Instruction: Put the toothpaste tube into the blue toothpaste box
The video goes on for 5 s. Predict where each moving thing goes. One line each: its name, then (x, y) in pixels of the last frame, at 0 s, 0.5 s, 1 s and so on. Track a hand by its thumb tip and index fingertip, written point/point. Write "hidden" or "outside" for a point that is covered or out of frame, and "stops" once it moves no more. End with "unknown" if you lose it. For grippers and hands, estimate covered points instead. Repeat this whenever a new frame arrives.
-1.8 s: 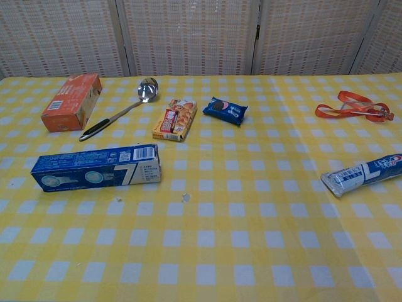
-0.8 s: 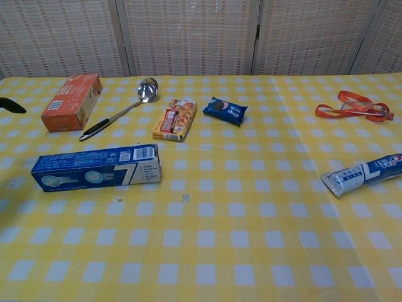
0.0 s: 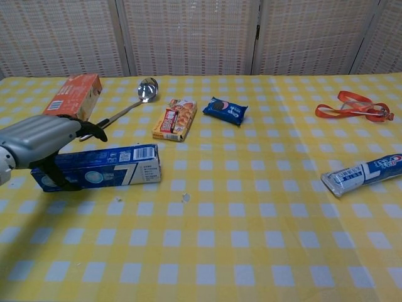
blue toothpaste box: (97, 168) (97, 168) (102, 166) (104, 163) (97, 155) (87, 151) (82, 152) (73, 150) (83, 154) (113, 160) (160, 157)
blue and white toothpaste tube: (371, 172) (371, 172) (371, 172) (371, 172) (371, 172) (371, 172) (372, 173) (377, 157) (371, 91) (344, 25) (295, 7)
left robot hand: (81, 188)/(106, 140) (101, 187)/(118, 150) (108, 185)/(122, 146) (113, 181)/(124, 141) (108, 174)/(116, 132) (99, 170)/(107, 126) (95, 170)/(103, 126) (87, 168)/(92, 124) (96, 175)/(97, 126) (124, 185)/(121, 129) (171, 184)/(162, 124)
right robot hand: outside outside outside outside (398, 162)/(356, 124) (379, 185)/(346, 158) (366, 187)/(345, 165) (363, 169)/(356, 150) (374, 84)/(366, 73) (376, 0)/(361, 0) (323, 0)/(307, 0)

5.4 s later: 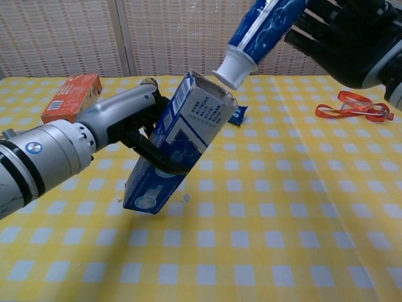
blue toothpaste box: (178, 143) (173, 142) (177, 142) (176, 146) (178, 149) (181, 151) (188, 152) (189, 135) (186, 122) (184, 109) (176, 89)
blue and white toothpaste tube: (275, 16) (278, 29) (277, 35) (277, 27) (272, 27) (265, 30) (256, 42) (254, 45) (250, 48) (239, 42) (222, 26)
left robot hand: (190, 171)/(177, 109) (185, 169)/(171, 109) (187, 170)/(176, 111) (189, 172)/(176, 115) (192, 174)/(178, 117) (196, 175)/(181, 118) (205, 175)/(185, 117) (205, 159)/(185, 104) (203, 146)/(182, 93) (201, 133)/(177, 80) (194, 113)/(165, 63)
right robot hand: (308, 0)/(290, 0) (309, 0)/(290, 0) (293, 0)/(285, 0) (296, 0)/(284, 0) (289, 0)/(278, 0) (276, 0)/(269, 0) (266, 2)/(261, 0) (267, 10)/(258, 7) (268, 18)/(249, 13) (277, 23)/(246, 10) (297, 17)/(266, 0)

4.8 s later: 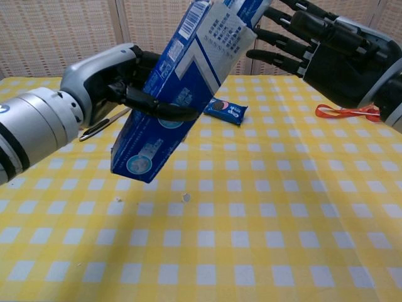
blue toothpaste box: (181, 90) (168, 87) (165, 94) (169, 96) (176, 95) (178, 93) (181, 85) (174, 93) (169, 97) (145, 93) (87, 91)
blue and white toothpaste tube: (230, 26) (211, 25) (209, 31) (217, 34) (225, 32) (226, 28) (225, 23) hidden hidden hidden hidden
left robot hand: (199, 114)/(171, 62) (186, 112)/(157, 64) (181, 119)/(155, 68) (185, 122)/(160, 70) (192, 121)/(166, 67) (194, 119)/(168, 64) (195, 114)/(168, 60) (192, 117)/(167, 63) (187, 111)/(159, 64) (165, 111)/(133, 62) (111, 114)/(101, 65)
right robot hand: (291, 19)/(261, 0) (306, 15)/(274, 0) (356, 5)/(339, 0) (367, 1)/(347, 0) (352, 0)/(322, 0) (335, 2)/(303, 0) (320, 25)/(287, 0) (320, 37)/(278, 0) (313, 69)/(252, 31) (358, 49)/(295, 8) (401, 35)/(377, 0)

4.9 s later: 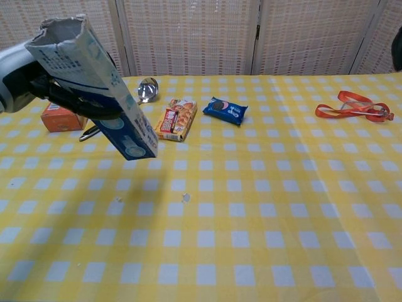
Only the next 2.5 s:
blue toothpaste box: (96, 90) (48, 97) (50, 140) (72, 171) (85, 189) (85, 189)
left robot hand: (121, 113)/(112, 63) (68, 119)/(58, 75) (53, 165)/(62, 128) (67, 187)/(88, 138) (45, 176)/(71, 123) (0, 142)/(23, 93)

